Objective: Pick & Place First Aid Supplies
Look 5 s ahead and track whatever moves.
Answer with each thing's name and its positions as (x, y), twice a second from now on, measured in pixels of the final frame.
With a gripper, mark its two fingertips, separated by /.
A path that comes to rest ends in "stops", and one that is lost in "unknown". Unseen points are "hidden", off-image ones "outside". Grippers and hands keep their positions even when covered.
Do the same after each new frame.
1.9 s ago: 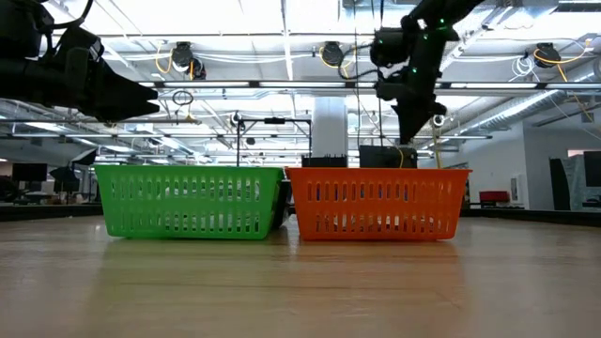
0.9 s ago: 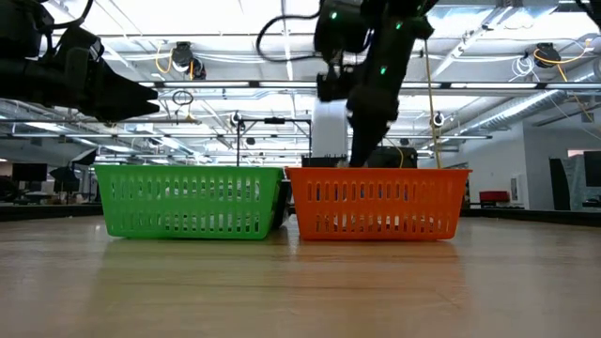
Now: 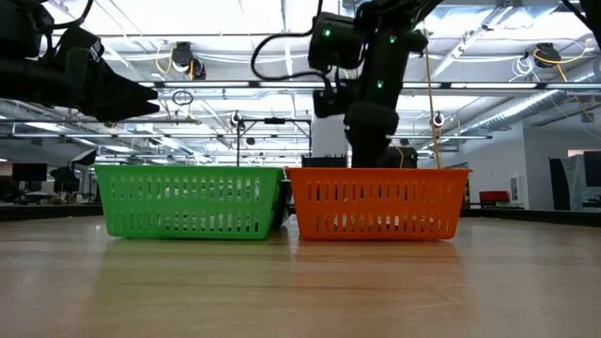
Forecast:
wrapped adhesive bandage: hidden hidden hidden hidden hidden hidden hidden hidden (394, 169) (383, 161) (362, 166)
robot's right gripper: (354, 187)/(354, 184) (372, 153)/(375, 153) (375, 158)/(383, 156) (381, 162)/(392, 160) (385, 194)/(397, 191) (393, 214)/(403, 211) (398, 213)/(398, 213) (400, 188)/(400, 188) (400, 164)/(400, 164) (388, 157)/(388, 157) (368, 162)/(368, 162)

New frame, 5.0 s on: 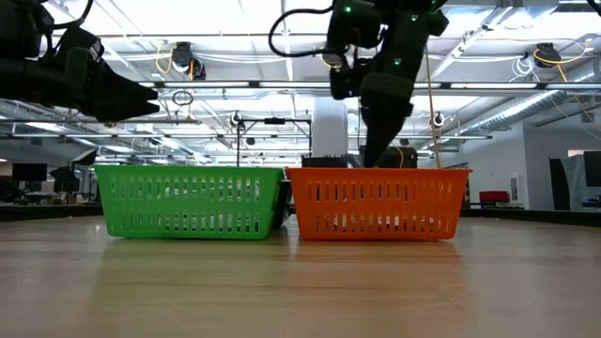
robot's right gripper: (368, 162)/(368, 162) (361, 195)/(361, 195) (364, 196)/(365, 194) (382, 173)/(374, 175) (375, 177)/(373, 176) (368, 173)/(371, 171) (374, 190)/(378, 188) (376, 214)/(376, 211) (375, 214)/(375, 214) (371, 196)/(371, 196) (368, 194)/(368, 193)

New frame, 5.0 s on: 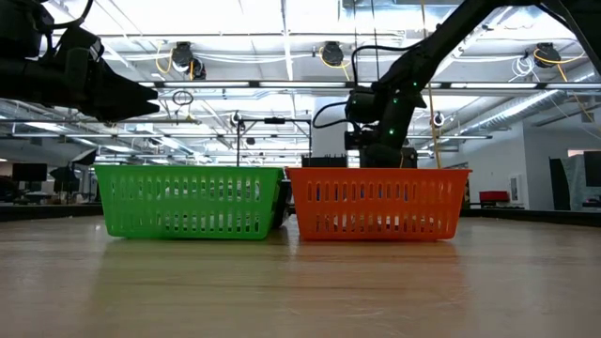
robot's right gripper: (368, 194)/(368, 193) (376, 211)/(373, 206) (370, 206)/(367, 201) (367, 212)/(364, 208) (369, 202)/(369, 202) (365, 174)/(366, 174) (352, 170)/(352, 170) (353, 177)/(353, 177) (342, 184)/(341, 184) (342, 161)/(340, 162) (329, 148)/(331, 147)

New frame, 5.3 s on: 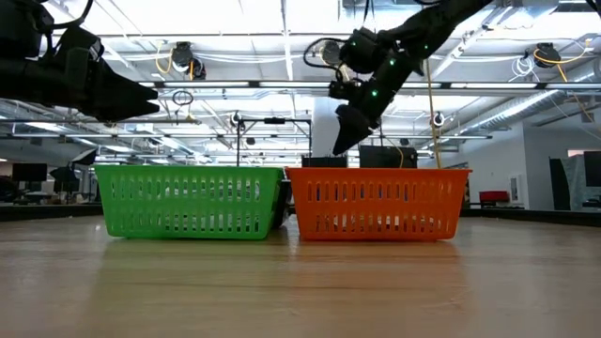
white first aid packet: hidden hidden hidden hidden (327, 162) (331, 147) (342, 161) hidden hidden hidden hidden
robot's right gripper: (333, 146)/(338, 144) (341, 193)/(347, 192) (345, 212)/(349, 211) (343, 210)/(343, 210) (334, 166)/(334, 166) (339, 143)/(339, 143) (359, 172)/(359, 172) (363, 180)/(359, 180) (364, 143)/(354, 143) (342, 146)/(345, 144) (348, 157)/(357, 154)

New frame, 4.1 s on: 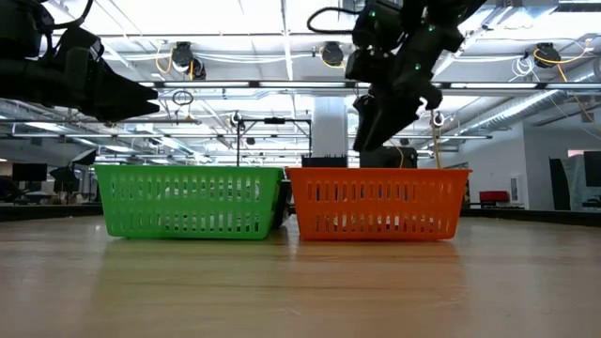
small wrapped bandage: hidden hidden hidden hidden hidden hidden (352, 174) (351, 147) (342, 160) hidden hidden
robot's right gripper: (362, 143)/(353, 143) (342, 149)/(346, 146) (346, 158)/(356, 156) (346, 194)/(356, 192) (347, 211)/(356, 211) (344, 197)/(344, 197) (343, 167)/(343, 167) (345, 148)/(345, 148) (344, 149)/(344, 149) (345, 184)/(345, 184) (343, 167)/(339, 168)

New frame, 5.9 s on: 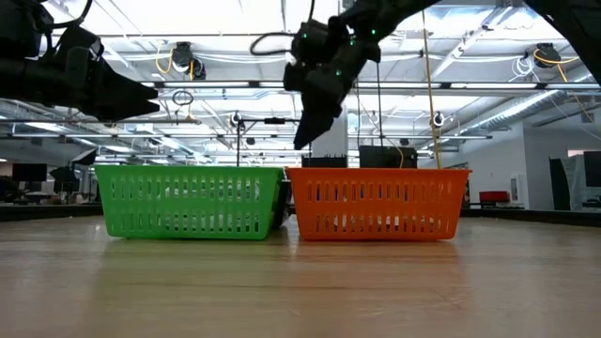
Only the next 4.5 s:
robot's right gripper: (295, 136)/(296, 141) (301, 156)/(305, 158) (300, 202)/(304, 202) (315, 209)/(317, 208) (311, 207)/(312, 206) (313, 204)/(313, 204) (322, 145)/(322, 145) (335, 130)/(335, 130) (349, 132)/(349, 132) (357, 166)/(357, 166)

